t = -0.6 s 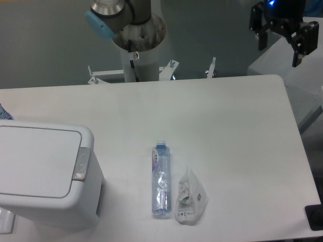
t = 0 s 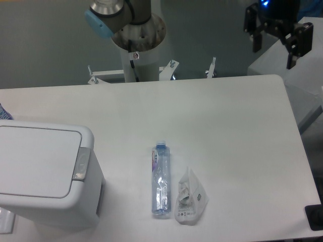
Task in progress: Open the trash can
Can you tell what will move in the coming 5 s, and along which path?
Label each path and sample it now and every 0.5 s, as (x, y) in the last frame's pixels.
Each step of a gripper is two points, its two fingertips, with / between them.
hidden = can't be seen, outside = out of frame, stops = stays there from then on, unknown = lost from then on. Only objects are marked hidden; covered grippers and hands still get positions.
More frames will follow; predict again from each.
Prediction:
gripper: (295, 63)/(262, 49) (257, 83)/(220, 71) (191, 120)/(151, 109) (144, 151)/(101, 140) (131, 163)/(90, 151) (127, 169)/(87, 157) (121, 169)/(83, 158) (121, 171)/(83, 160) stops

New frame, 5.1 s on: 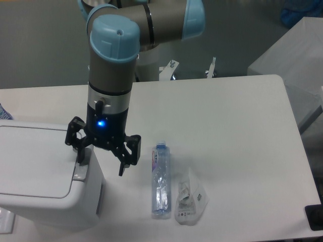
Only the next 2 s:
white trash can lid: (37, 161) (37, 161) (22, 152) (3, 141) (3, 141)
gripper: (121, 173)/(83, 161) (121, 174)/(83, 162) (126, 175)/(88, 163) (129, 174)/(90, 164) (168, 168)/(126, 162)

